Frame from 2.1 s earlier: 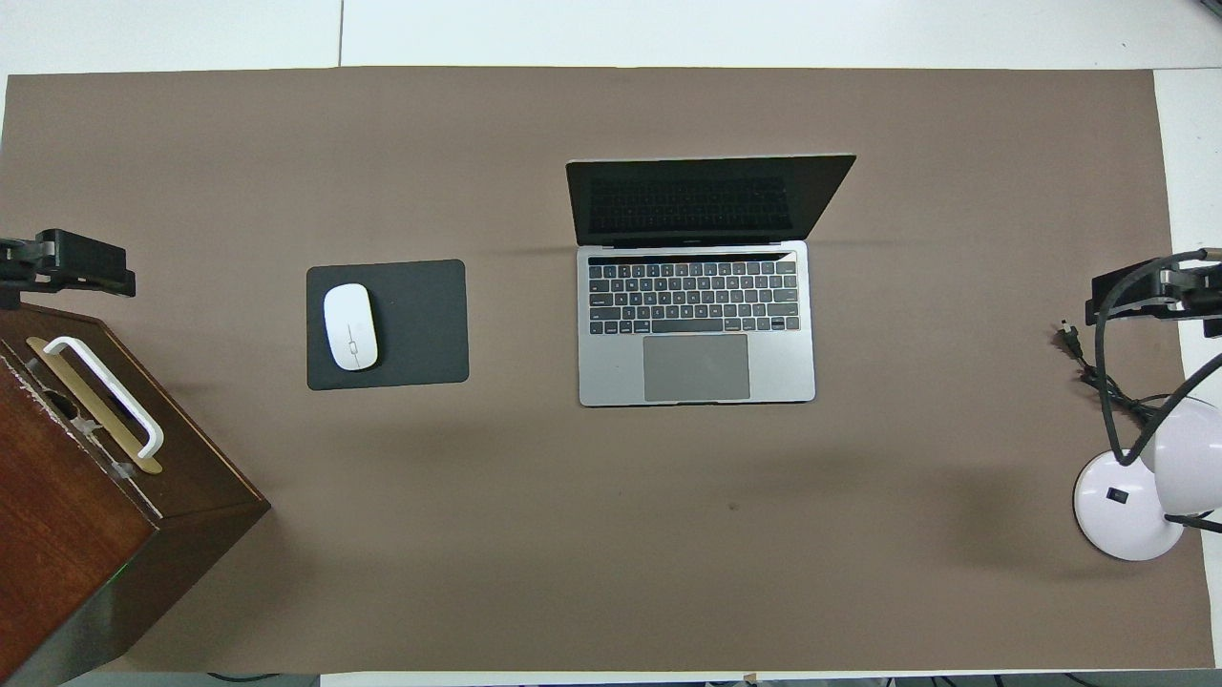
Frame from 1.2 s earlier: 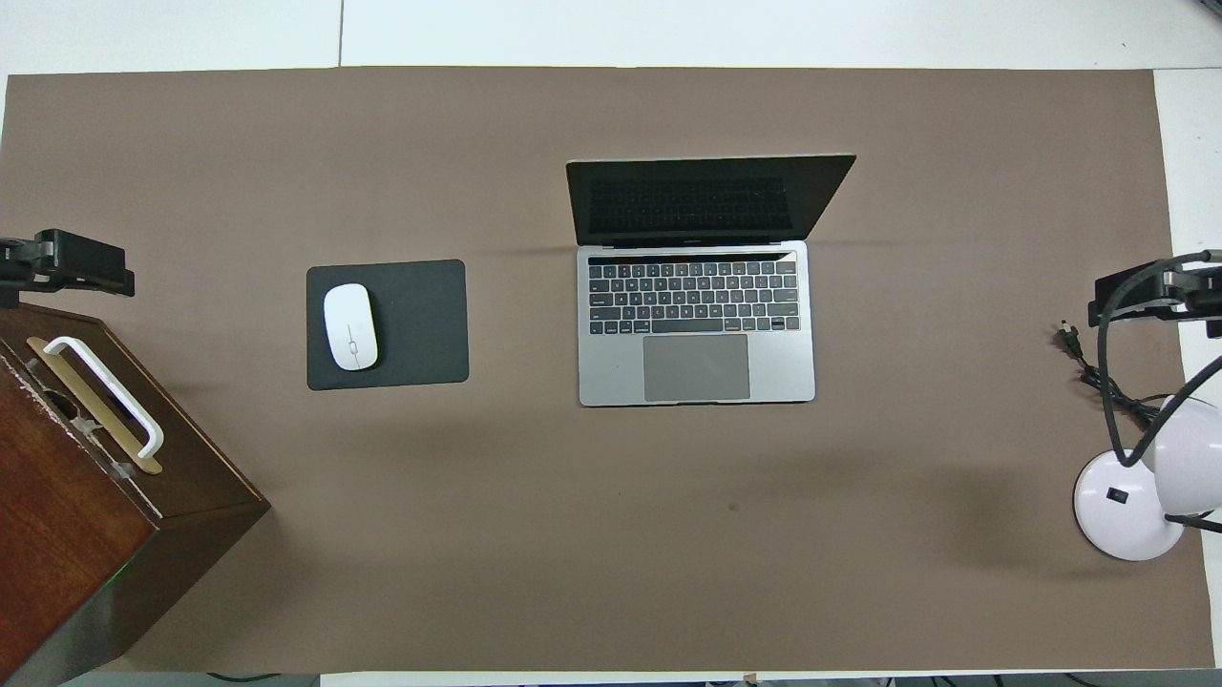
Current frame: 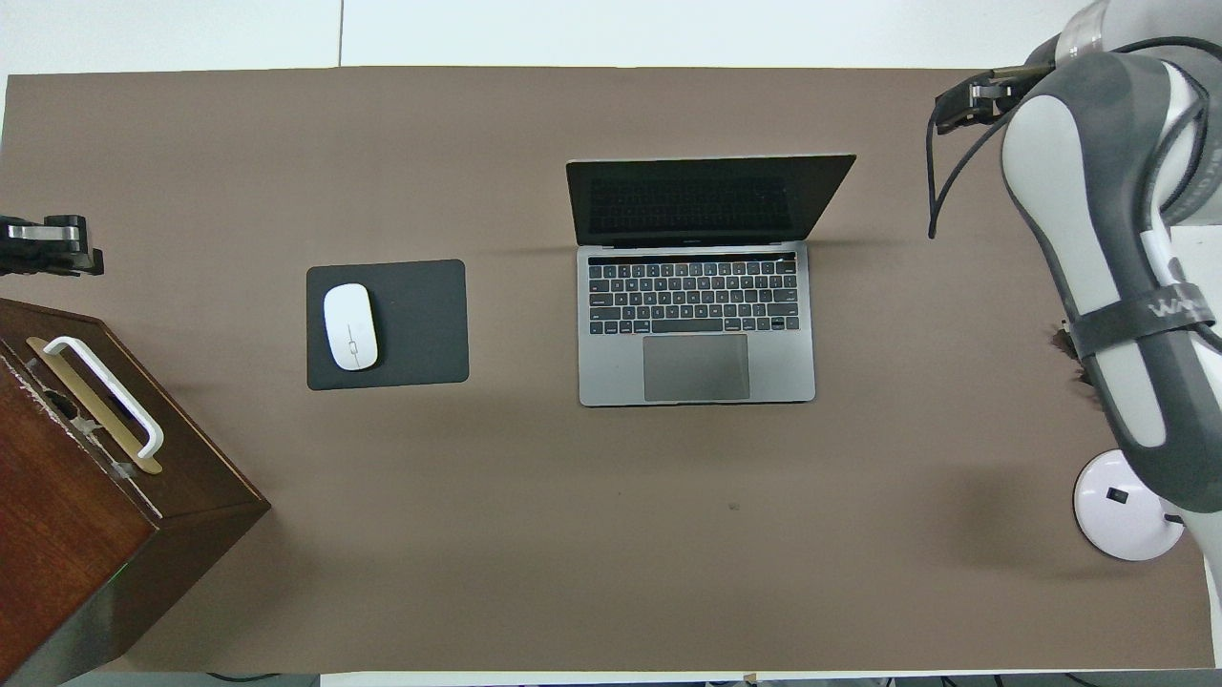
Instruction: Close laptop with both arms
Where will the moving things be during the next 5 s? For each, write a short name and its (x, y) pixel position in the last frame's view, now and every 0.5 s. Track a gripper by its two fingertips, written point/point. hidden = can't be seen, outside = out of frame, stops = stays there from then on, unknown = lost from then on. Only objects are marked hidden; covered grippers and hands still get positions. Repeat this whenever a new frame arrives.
silver laptop: (701, 281) (701, 281) (701, 281) (701, 281) (701, 284) (701, 287) (701, 288) (701, 298) (701, 299) (701, 305) (699, 319)
robot's left gripper: (84, 253)/(83, 253) (101, 233)/(100, 233) (179, 222)/(178, 222) (318, 264)/(317, 264) (433, 317)/(433, 317) (509, 342)/(508, 342) (564, 352)/(564, 352) (587, 364)/(586, 364) (591, 373)/(590, 373) stops
robot's right gripper: (996, 99)/(919, 101) (906, 81)/(862, 83) (830, 98)/(829, 98) (755, 133)/(754, 133) (735, 158)/(734, 158) (734, 164)/(734, 164) (721, 170)/(721, 170) (708, 186)/(708, 186) (708, 186)/(707, 186) (706, 201)/(705, 200) (701, 233)/(700, 233)

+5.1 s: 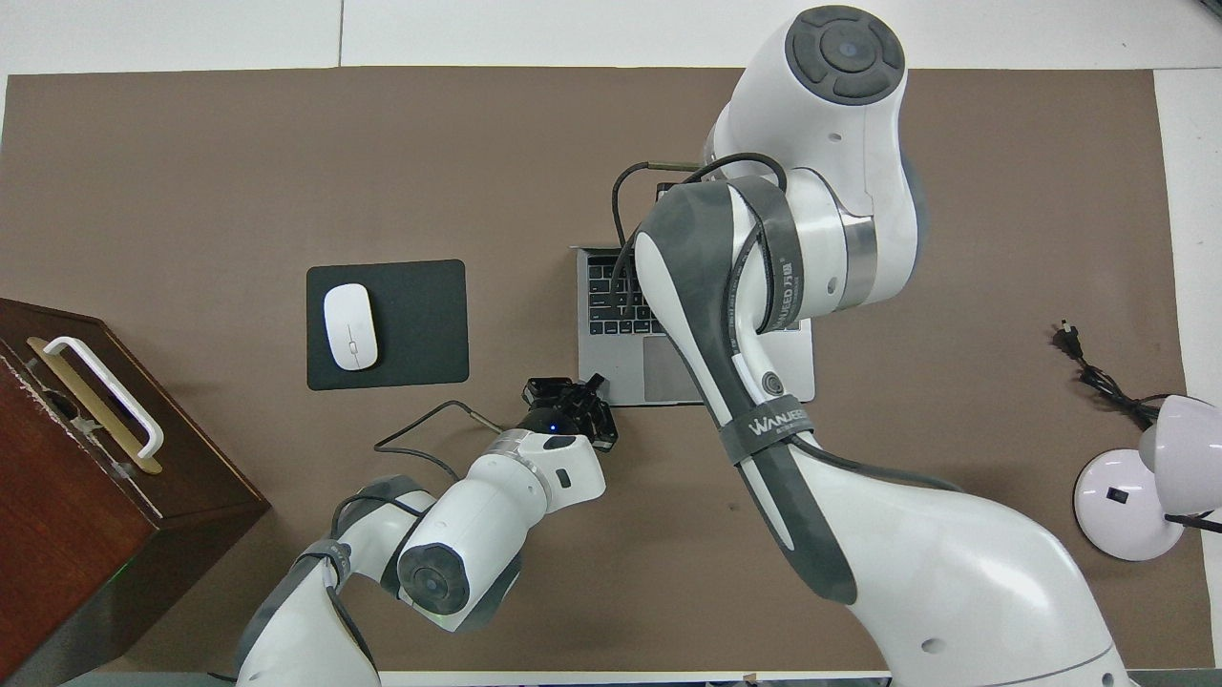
robot's left gripper: (596, 376)/(595, 375) (592, 374)/(592, 373) (589, 373)/(589, 372) (589, 373)/(589, 372) (589, 373)/(588, 372) (589, 373)/(588, 373) (589, 373)/(588, 373) (589, 373)/(588, 372) (587, 372)/(587, 371) (572, 372)/(572, 371) (549, 390)/(548, 389)
robot's right gripper: (705, 244)/(704, 243) (714, 300)/(713, 300) (719, 341)/(719, 341) (707, 353)/(706, 353) (696, 359)/(696, 358) (695, 360)/(694, 360) (709, 361)/(709, 361) (746, 337)/(745, 337) (821, 305)/(820, 305) (893, 295)/(892, 295) (992, 333)/(976, 330)

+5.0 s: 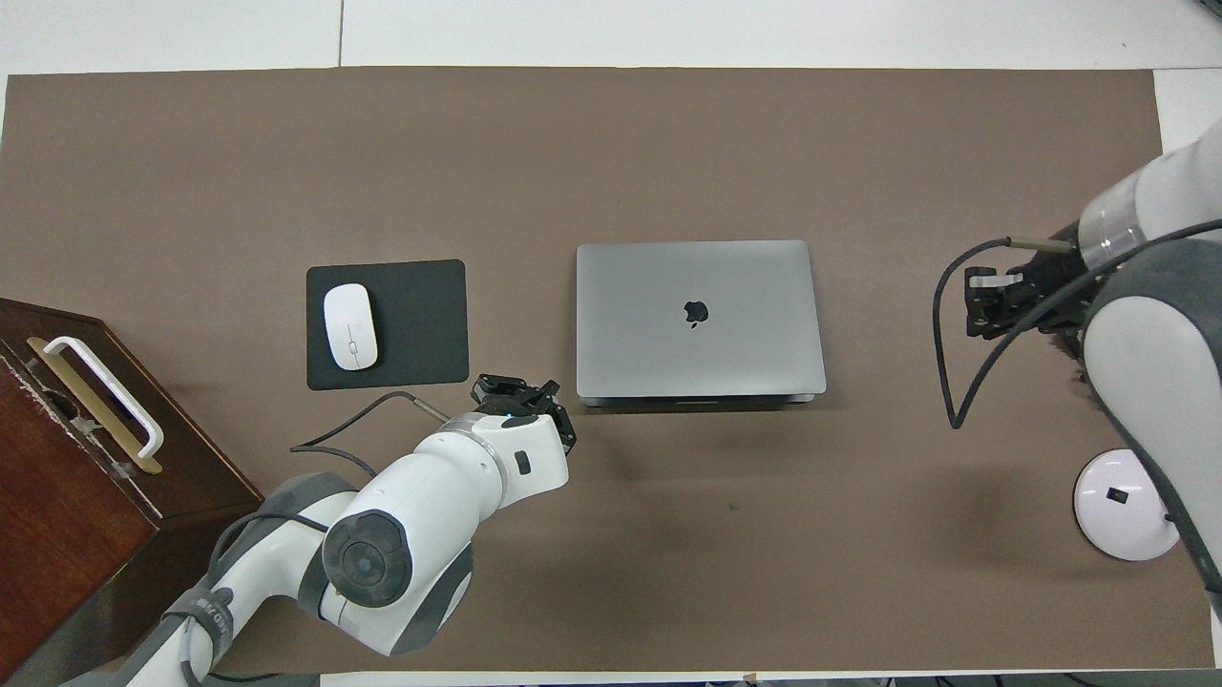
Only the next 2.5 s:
robot's left gripper: (550, 387)/(550, 387) (486, 399)/(486, 399) (400, 380)/(342, 363) (257, 340)/(173, 339) (161, 311)/(65, 314) (93, 304)/outside
robot's right gripper: (986, 329)/(973, 327) (1092, 360)/(1008, 345) (1136, 344)/(1035, 330) (1183, 343)/(1079, 331) (1184, 339)/(1080, 326) (1198, 335)/(1092, 326)

